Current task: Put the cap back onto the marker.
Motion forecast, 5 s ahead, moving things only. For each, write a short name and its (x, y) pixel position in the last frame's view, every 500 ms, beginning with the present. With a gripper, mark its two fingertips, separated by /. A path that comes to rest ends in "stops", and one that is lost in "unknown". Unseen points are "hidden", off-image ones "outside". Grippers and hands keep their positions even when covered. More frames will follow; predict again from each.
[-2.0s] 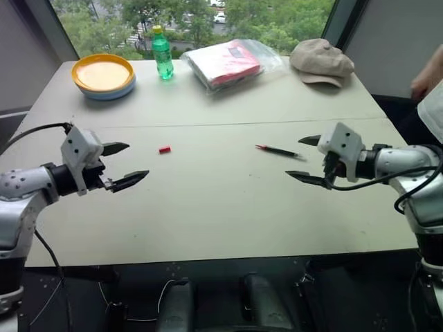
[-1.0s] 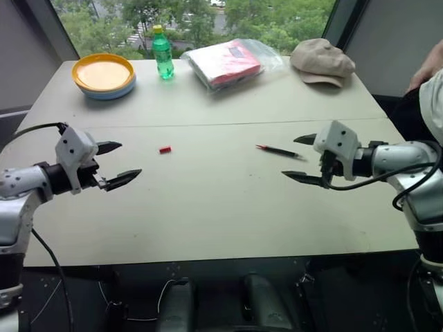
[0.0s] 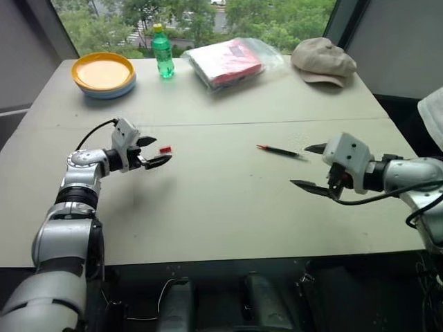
red marker cap: (165, 150) (165, 150) (165, 150) (167, 150) (168, 150) (173, 151) (176, 151) (176, 150) (176, 151) (175, 153) (172, 157)
left gripper: (157, 139)/(172, 156) (159, 140)/(175, 156) (161, 145)/(177, 160) (164, 149)/(172, 155) (166, 150)/(170, 154) (170, 150)/(174, 154) (173, 150)/(177, 154) (173, 150)/(178, 154) (173, 150)/(177, 155) (173, 152)/(176, 157) (170, 155)/(173, 160)
right gripper: (304, 149)/(289, 181) (321, 155)/(302, 185) (329, 151)/(309, 183) (332, 147)/(312, 180) (330, 146)/(311, 179) (326, 143)/(309, 177) (321, 143)/(305, 176) (321, 144)/(304, 177) (315, 141)/(299, 172) (301, 134)/(285, 159) (280, 131)/(266, 149)

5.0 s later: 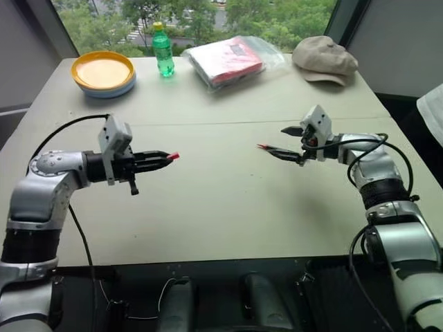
red marker cap: (172, 157) (165, 162) (161, 162) (161, 161) (168, 158) (180, 153) (192, 142) (196, 149) stops
black marker with red tip: (280, 151) (279, 151) (275, 150) (274, 152) (271, 147) (267, 139) (241, 140) (232, 142) (231, 147) stops
left gripper: (170, 155)/(173, 160) (163, 159)/(166, 165) (160, 159)/(163, 165) (159, 159)/(162, 165) (167, 156)/(169, 162) (179, 151)/(181, 156) (192, 139)/(193, 145) (195, 146)/(197, 152) stops
right gripper: (280, 131)/(266, 149) (283, 142)/(270, 160) (280, 144)/(267, 158) (275, 147)/(270, 153) (270, 143)/(268, 148) (264, 136)/(263, 140) (240, 138)/(240, 142) (231, 139)/(231, 145) (230, 144)/(230, 149) stops

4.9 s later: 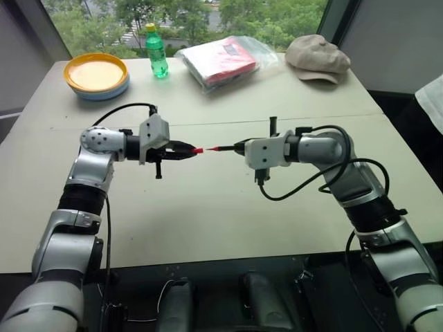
red marker cap: (197, 151) (197, 151) (198, 153) (198, 155) (197, 156) (199, 158) (199, 158) (199, 160) (201, 163) (198, 157) (196, 157)
black marker with red tip: (235, 148) (234, 149) (232, 150) (230, 151) (228, 154) (223, 156) (224, 156) (224, 158) (225, 160) (223, 155) (220, 155)
left gripper: (196, 148)/(197, 154) (197, 148)/(198, 154) (197, 150)/(199, 156) (197, 151)/(198, 158) (196, 153)/(197, 160) (198, 155)/(199, 161) (198, 155)/(199, 161) (199, 156)/(199, 163) (200, 159)/(200, 165) (198, 154)/(198, 161) (195, 155)/(196, 161)
right gripper: (234, 145)/(234, 150) (233, 146)/(233, 151) (231, 147)/(231, 152) (230, 148)/(230, 154) (227, 151)/(228, 156) (222, 152)/(223, 158) (223, 153)/(224, 158) (224, 154)/(224, 160) (224, 158)/(225, 163) (222, 152)/(223, 157) (220, 152)/(221, 157)

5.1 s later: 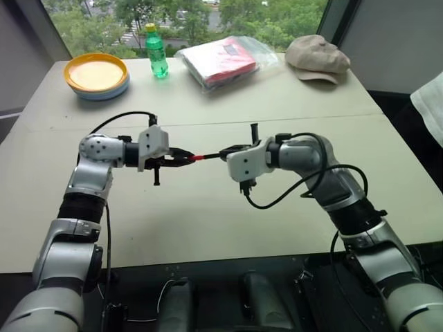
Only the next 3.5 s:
red marker cap: (195, 158) (197, 156) (197, 156) (218, 154) (267, 138) (317, 152) (329, 152) (324, 156)
black marker with red tip: (219, 155) (219, 152) (218, 153) (239, 149) (285, 148) (330, 168) (342, 169) (340, 176)
left gripper: (195, 155)/(195, 161) (197, 152)/(197, 158) (195, 153)/(196, 160) (190, 140)/(196, 172) (194, 133)/(204, 164) (216, 113)/(224, 148) (214, 119)/(222, 152) (214, 127)/(220, 160)
right gripper: (219, 152)/(220, 158) (218, 149)/(219, 154) (217, 149)/(218, 155) (238, 147)/(239, 151) (287, 145)/(284, 150) (331, 163)/(327, 168) (341, 159)/(334, 167) (338, 151)/(320, 169)

